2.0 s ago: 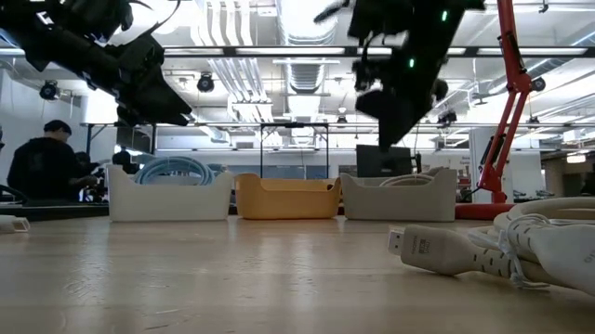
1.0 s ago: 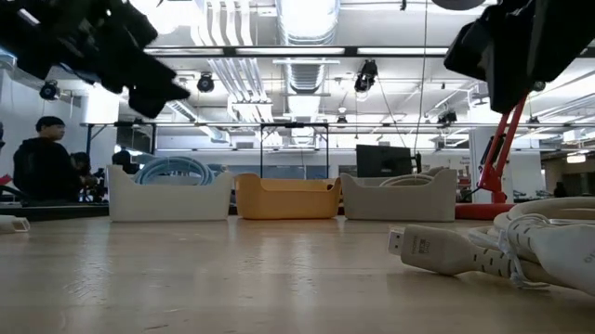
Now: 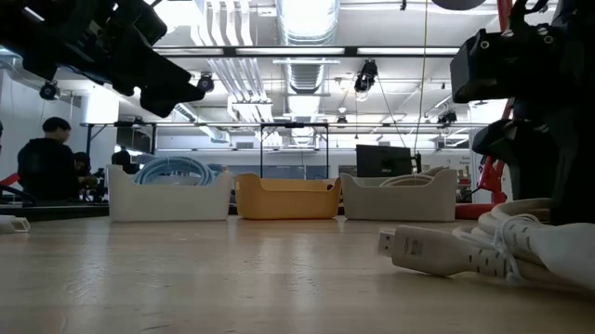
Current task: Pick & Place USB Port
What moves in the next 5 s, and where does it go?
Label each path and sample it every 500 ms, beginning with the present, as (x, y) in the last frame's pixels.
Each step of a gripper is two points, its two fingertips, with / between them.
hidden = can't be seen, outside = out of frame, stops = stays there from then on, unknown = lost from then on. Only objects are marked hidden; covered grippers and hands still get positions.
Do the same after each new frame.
coiled beige HDMI cable: (513, 247) (493, 208) (465, 193) (437, 178) (409, 163) (402, 175) (400, 168) (395, 161) (401, 184) stops
robot's left gripper: (203, 91)/(191, 76) (205, 91)/(193, 75) (206, 87)/(194, 70) (204, 86)/(193, 67) (204, 86)/(192, 67) (204, 86)/(192, 67) (204, 87)/(192, 67) (196, 79)/(180, 56) (193, 75)/(175, 51) (193, 74)/(175, 50) (176, 59)/(154, 35)
robot's right gripper: (559, 247)/(530, 243) (499, 222)/(499, 222) (428, 115)/(428, 115) (414, 103)/(415, 102) (437, 139)/(438, 139) (427, 157)/(431, 155) (404, 146)/(415, 138) (389, 134)/(403, 125) (418, 167)/(434, 156) (398, 155)/(412, 143) (362, 114)/(373, 105)

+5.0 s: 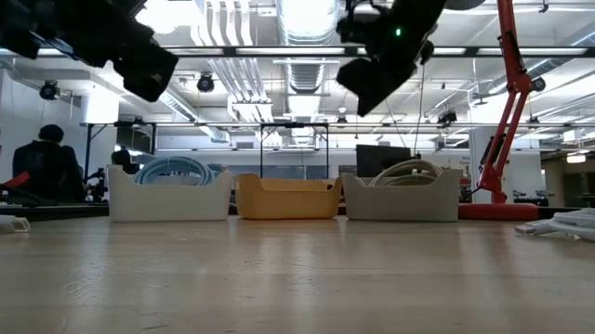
coiled beige HDMI cable: hidden hidden hidden hidden (9, 193) (91, 72) (153, 23) (200, 56) (234, 93) (245, 87) (255, 93)
robot's left gripper: (176, 59)/(154, 35) (94, 91)/(47, 71) outside outside (7, 197)/(1, 198) (176, 40)/(175, 40) outside (222, 36)/(222, 36) (226, 62)/(226, 63) (232, 56)/(233, 57) (235, 57)/(236, 58)
robot's right gripper: (362, 114)/(373, 105) (365, 122)/(374, 116) (325, 89)/(333, 91) outside/(262, 3) outside outside outside (266, 10)/(276, 21) (290, 11)/(300, 24) (268, 43)/(279, 53) (272, 60)/(274, 61)

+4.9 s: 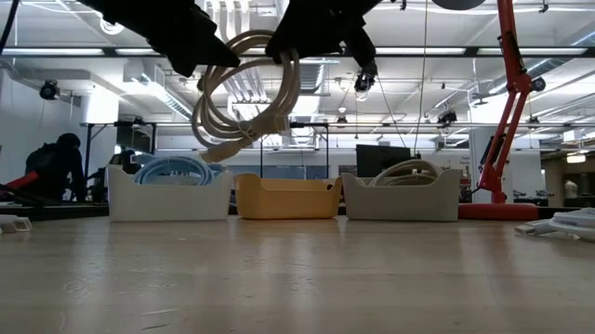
coiled beige HDMI cable: (245, 92) (292, 100) (343, 109) (396, 123) (394, 149) (402, 162) (402, 163) (403, 166) stops
robot's left gripper: (235, 57)/(235, 57) (237, 56)/(242, 60) (233, 55)/(242, 62) (235, 57)/(244, 63) (235, 58)/(244, 64) (235, 58)/(244, 64) (235, 58)/(244, 64) (235, 58)/(244, 64) (233, 62)/(242, 68) (195, 82)/(185, 78) outside
robot's right gripper: (270, 57)/(275, 61) (283, 71)/(283, 71) (362, 75)/(362, 75) (403, 91)/(403, 91) (390, 115)/(390, 115) (412, 153)/(412, 153) (411, 154)/(418, 153) (402, 137)/(415, 135) (382, 103)/(394, 104) (382, 101)/(392, 107) (388, 118)/(398, 124)

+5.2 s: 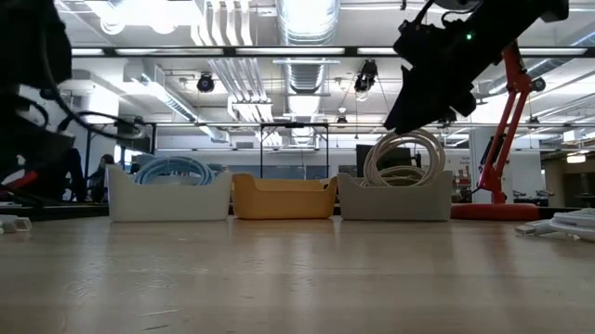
coiled white USB cable: (9, 224) (94, 160) (179, 97) (265, 72) (276, 145) (276, 176) (273, 185) (271, 190) stops
robot's left gripper: outside outside (154, 112)/(151, 114) (251, 66)/(255, 68) (252, 135)/(256, 138) (252, 165)/(256, 169) (251, 162)/(258, 168) (248, 153)/(253, 160) (278, 140)/(280, 140) (273, 134)/(274, 134) (269, 141)/(271, 141)
robot's right gripper: (387, 128)/(396, 133) (385, 147)/(394, 149) (384, 143)/(393, 146) (383, 141)/(392, 144) (381, 140)/(391, 144) (381, 145)/(391, 149) (377, 151)/(387, 155) (378, 147)/(387, 153) (406, 98)/(413, 104) (555, 127)/(560, 133) outside

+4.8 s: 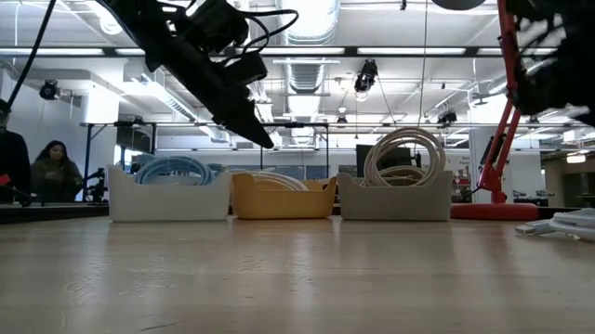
coiled white USB cable: (569, 225) (573, 223) (562, 223) (461, 170) (340, 122) (300, 150) (281, 173) (272, 170) (275, 173) (281, 176) (290, 178)
robot's left gripper: (267, 142)/(269, 143) (273, 137)/(274, 137) (273, 137)/(274, 137) (276, 128)/(278, 128) (261, 67)/(263, 65) (244, 92)/(245, 89) stops
robot's right gripper: outside outside outside (495, 148)/(495, 148) (363, 117)/(363, 117) (308, 132)/(309, 132) (302, 183)/(303, 182) (289, 168)/(290, 168) (288, 175)/(290, 174) (290, 175)/(291, 175) (292, 177)/(296, 174)

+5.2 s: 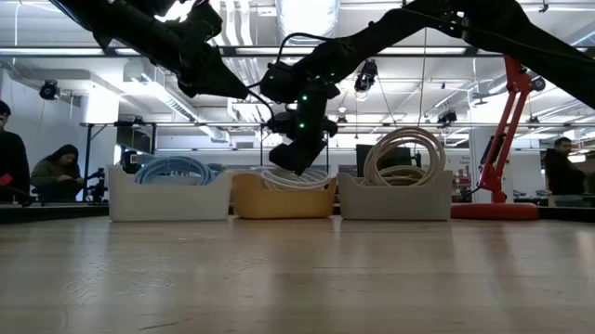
robot's left gripper: (243, 94)/(245, 91) (243, 94)/(244, 92) (216, 69)/(217, 66) (194, 78)/(194, 73) (191, 81)/(191, 77) (185, 90)/(184, 86) (177, 77)/(176, 73) (159, 84)/(158, 79) (158, 109)/(157, 105) stops
robot's right gripper: (298, 174)/(303, 169) (300, 147)/(306, 142) (348, 83)/(350, 81) (394, 37)/(391, 42) (452, 57)/(448, 62) (475, 66)/(471, 70) (485, 72)/(479, 77) (485, 73)/(479, 77) (483, 79)/(478, 82) stops

